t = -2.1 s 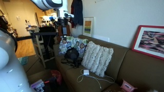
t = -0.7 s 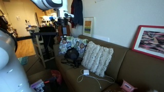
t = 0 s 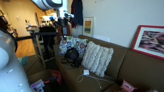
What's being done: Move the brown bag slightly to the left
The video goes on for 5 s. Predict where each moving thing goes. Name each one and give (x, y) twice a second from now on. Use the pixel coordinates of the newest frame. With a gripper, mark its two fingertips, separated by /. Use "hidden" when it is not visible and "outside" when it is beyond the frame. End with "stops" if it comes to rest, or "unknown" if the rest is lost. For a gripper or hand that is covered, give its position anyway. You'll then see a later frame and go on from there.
gripper: (66, 40)/(64, 38) (67, 38)/(65, 36) (68, 26)/(66, 24) (73, 24)/(71, 24) (81, 26)/(79, 25) (88, 30)/(86, 29) (92, 40)/(91, 39) (87, 51)/(86, 48) (89, 52)/(88, 49) (97, 45)/(95, 43) (94, 41)/(91, 39)

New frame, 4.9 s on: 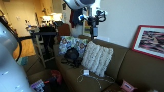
gripper: (95, 42)/(93, 40) (95, 44)/(93, 42) (96, 45)/(94, 42) (92, 43)/(90, 41) (102, 42)/(100, 41) (122, 49)/(120, 48) (136, 57)/(133, 55) (133, 56)/(130, 53) (125, 76)/(123, 72) (121, 90)/(119, 85) outside

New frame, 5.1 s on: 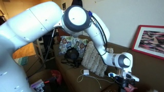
gripper: outside (131, 91)/(128, 87) (132, 91)/(129, 86) outside/(125, 90) outside/(119, 85) outside/(117, 91) outside outside outside outside outside

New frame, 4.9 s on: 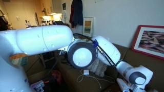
brown bag: (116, 91) (116, 91) (116, 91) (116, 91) (114, 91) stops
gripper: outside outside outside outside outside outside (119, 86)/(115, 78) (117, 90)/(113, 81) outside/(117, 89) outside/(116, 89) outside/(116, 90)

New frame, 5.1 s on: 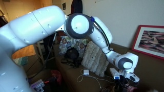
gripper: outside/(116, 90) outside/(117, 89) outside/(117, 89) outside outside outside outside/(115, 91) outside/(115, 91) outside outside outside

